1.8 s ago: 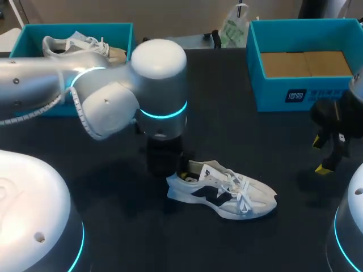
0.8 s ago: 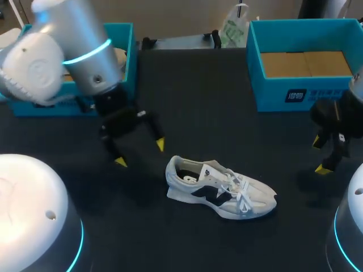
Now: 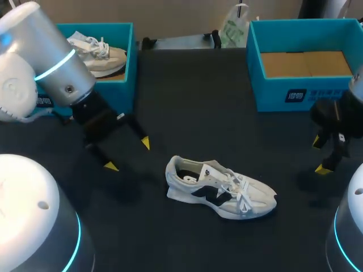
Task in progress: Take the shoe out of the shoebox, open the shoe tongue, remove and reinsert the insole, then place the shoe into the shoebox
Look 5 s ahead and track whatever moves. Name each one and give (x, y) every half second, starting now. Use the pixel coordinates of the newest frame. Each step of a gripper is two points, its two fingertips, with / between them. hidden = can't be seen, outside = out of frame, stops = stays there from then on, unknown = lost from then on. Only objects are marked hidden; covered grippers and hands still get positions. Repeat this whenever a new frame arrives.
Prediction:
robot's left gripper: (146, 149)/(119, 168) (136, 148)/(114, 173) (138, 164)/(119, 191) (137, 164)/(118, 191) (128, 156)/(115, 185) (123, 156)/(115, 185) (123, 159)/(117, 186) (129, 163)/(125, 189) (133, 163)/(129, 189) (140, 163)/(136, 188) (149, 162)/(146, 187)

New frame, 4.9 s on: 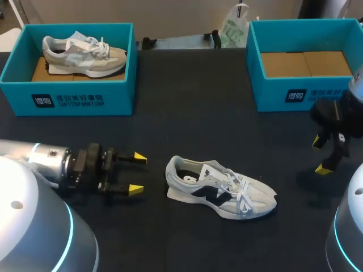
robot's left gripper: (146, 163)/(143, 188) (151, 163)/(148, 187) (163, 165)/(157, 189) (172, 168)/(165, 190) (179, 169)/(172, 192) (180, 168)/(173, 190) (183, 166)/(174, 188) (187, 168)/(176, 189) (191, 170)/(179, 191) (192, 170)/(180, 191) (194, 172)/(182, 193)

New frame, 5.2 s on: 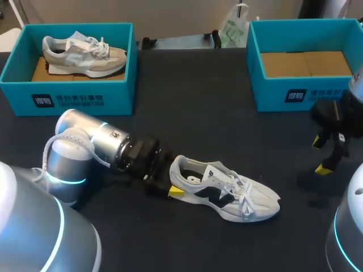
white sneaker with black logo: (223, 191) (224, 191) (222, 189) (212, 183) (208, 183) (203, 183) stops
black insole: (219, 191) (220, 191) (217, 189) (208, 183) (204, 184) (200, 185) stops
robot's left gripper: (194, 172)/(183, 193) (197, 174)/(187, 196) (196, 174)/(188, 195) (182, 171)/(177, 193) (173, 173)/(170, 196) stops
robot's right gripper: (319, 173)/(316, 149) (319, 173)/(316, 149) (319, 173)/(316, 149) (319, 173)/(316, 149) (319, 173)/(316, 149) (319, 173)/(316, 149) (289, 161)/(302, 143) (278, 156)/(299, 141) (246, 157)/(278, 151) (227, 156)/(262, 153) (195, 166)/(230, 168)

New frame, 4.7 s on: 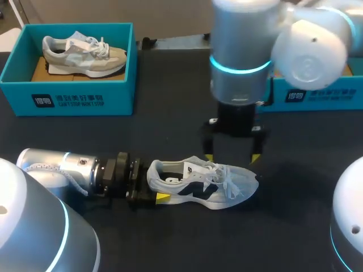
robot's right gripper: (215, 160)/(250, 160) (189, 165)/(224, 165) (180, 168)/(213, 166) (176, 173)/(207, 169) (184, 178)/(213, 170) (189, 178)/(218, 169) (200, 173)/(231, 166) (201, 172)/(229, 168) (218, 166)/(219, 166) (238, 167)/(239, 166) (250, 172)/(251, 172)

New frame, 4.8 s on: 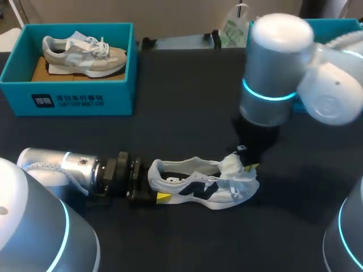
robot's right gripper: (248, 170)/(249, 170) (250, 176)/(255, 176) (243, 172)/(262, 171) (236, 158)/(260, 149) (212, 158)/(229, 135) (196, 152)/(198, 146) (188, 152)/(188, 152) (176, 166)/(176, 166) (177, 172)/(177, 172) (187, 176)/(187, 176) (199, 177)/(199, 177)

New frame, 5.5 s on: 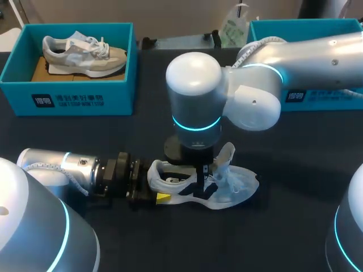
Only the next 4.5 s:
robot's right gripper: (202, 177)/(202, 177) (203, 185)/(203, 174) (202, 187)/(202, 179) (199, 188)/(200, 182) (199, 191)/(200, 182) (198, 196)/(199, 187) (198, 194)/(199, 193) (198, 189)/(198, 189) (202, 181)/(202, 181) (201, 174)/(201, 173)

